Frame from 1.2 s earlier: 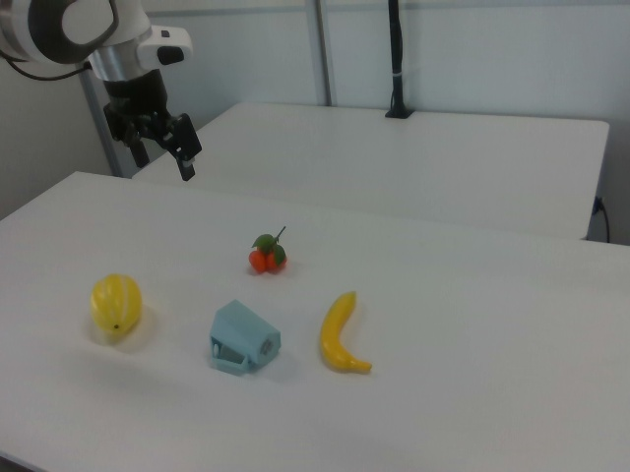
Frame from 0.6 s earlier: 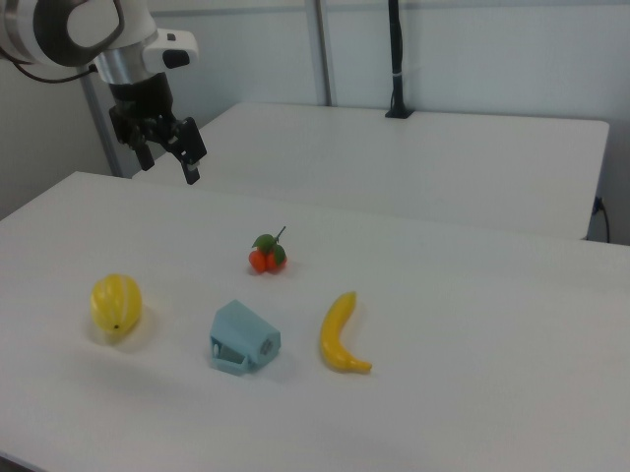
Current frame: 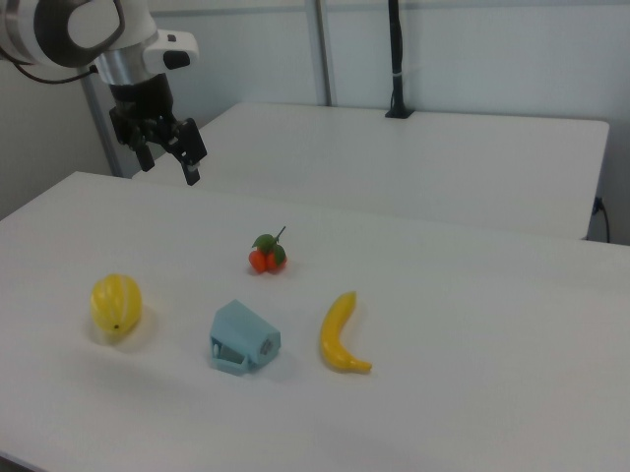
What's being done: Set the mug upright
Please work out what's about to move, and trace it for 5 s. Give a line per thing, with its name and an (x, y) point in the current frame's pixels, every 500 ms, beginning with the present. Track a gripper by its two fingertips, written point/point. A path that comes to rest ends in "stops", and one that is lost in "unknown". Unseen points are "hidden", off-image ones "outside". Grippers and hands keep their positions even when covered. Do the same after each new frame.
light blue mug: (243, 336) (243, 336) (243, 336) (243, 336) (243, 336) (243, 336) (243, 336) (240, 330) (232, 317) (220, 301) (204, 283)
gripper: (194, 182)/(152, 170) (202, 181)/(161, 170) (205, 188)/(164, 182) (197, 229)/(162, 229) (203, 273)/(176, 275) (225, 299)/(203, 305) (243, 309)/(227, 317) (250, 323)/(244, 327) (248, 317)/(246, 318) (233, 282)/(231, 282) (216, 254)/(212, 253)

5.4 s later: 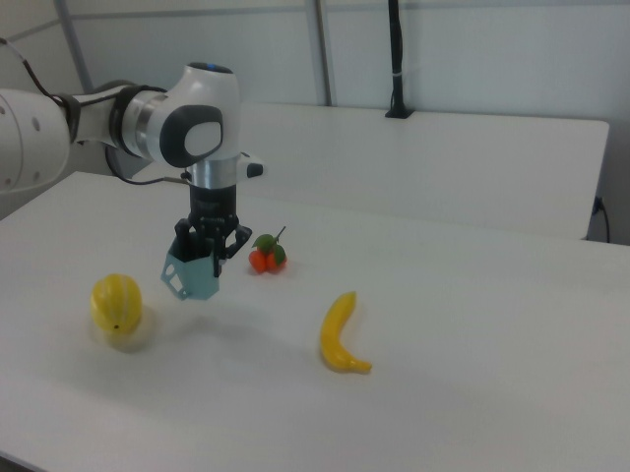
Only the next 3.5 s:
light blue mug: (191, 268) (200, 280) (209, 292) (215, 299) stops
gripper: (218, 275)/(214, 274) (231, 302)/(227, 302) (239, 298)/(235, 298) (250, 301)/(228, 303) (262, 272)/(216, 276) (231, 213)/(182, 210) (185, 188)/(148, 176) (179, 185)/(141, 171)

